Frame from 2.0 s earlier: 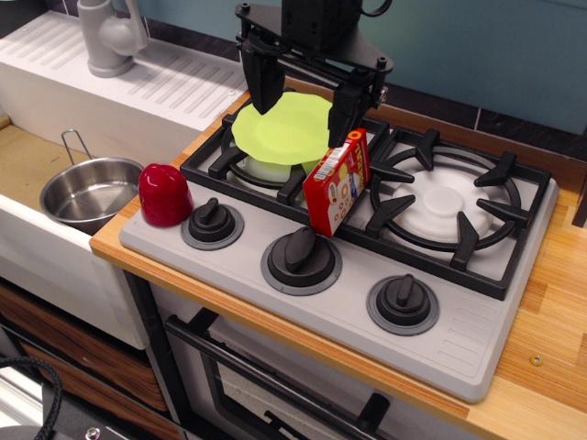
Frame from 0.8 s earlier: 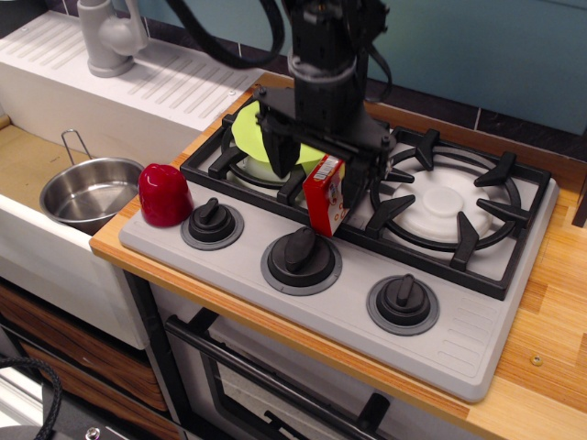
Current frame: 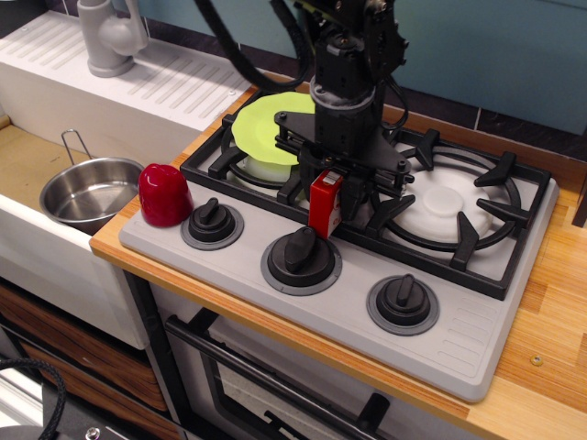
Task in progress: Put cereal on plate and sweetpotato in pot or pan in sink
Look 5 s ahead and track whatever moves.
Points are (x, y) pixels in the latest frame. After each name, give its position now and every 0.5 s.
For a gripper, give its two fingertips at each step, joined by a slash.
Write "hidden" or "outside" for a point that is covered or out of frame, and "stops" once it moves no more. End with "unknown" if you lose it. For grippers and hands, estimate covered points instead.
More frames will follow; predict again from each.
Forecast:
red cereal box: (337, 184) (321, 148) (317, 96) (305, 100) (293, 104) (280, 107) stops
black robot gripper: (312, 200)/(349, 217) (297, 166)/(336, 186) (293, 114)/(332, 132) (279, 115)/(323, 135) (265, 117)/(315, 138) (251, 119)/(306, 141) (252, 105)/(313, 129) (243, 56)/(308, 85) (237, 27)/(305, 59) (213, 48)/(277, 81) (174, 79)/(234, 112)

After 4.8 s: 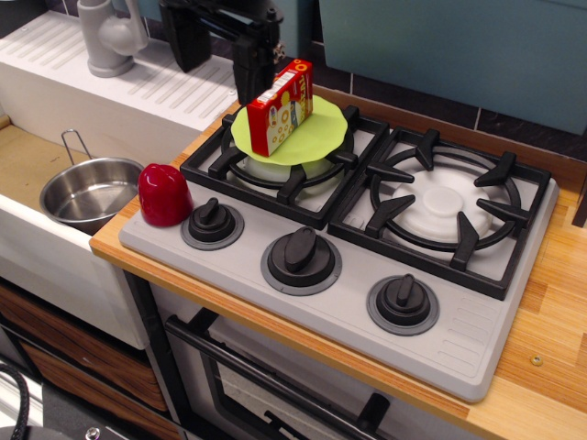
dark red toy sweet potato: (165, 195) (165, 195) (165, 195) (165, 195) (165, 195) (165, 195) (165, 195) (164, 195) (163, 194) (158, 188) (133, 147)
black robot gripper: (189, 70)/(250, 104) (151, 93)/(210, 124) (123, 110)/(184, 141) (111, 123)/(174, 154) (121, 144)/(182, 174) (125, 169)/(184, 197) (123, 195)/(180, 221) (127, 203)/(179, 227) (133, 199)/(180, 223) (131, 194)/(176, 216) (108, 153)/(151, 174)

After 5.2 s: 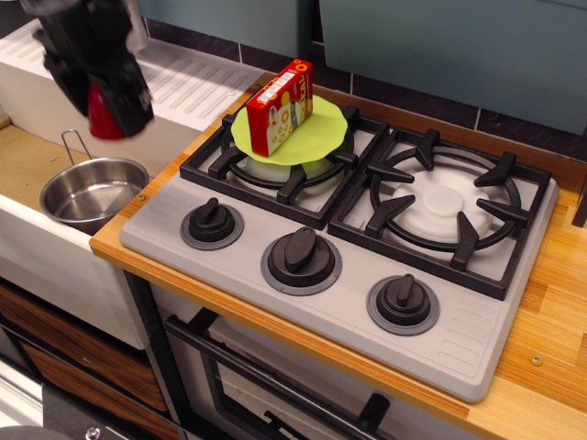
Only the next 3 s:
dark red toy sweet potato: (113, 110) (106, 119) (99, 128) (90, 157) (86, 196) (90, 187) (103, 179)
black robot gripper: (88, 116)/(129, 137) (81, 125)/(121, 145) (74, 134)/(112, 153) (64, 162)/(103, 179) (55, 200)/(96, 215) (35, 184)/(80, 202) (2, 139)/(50, 162)

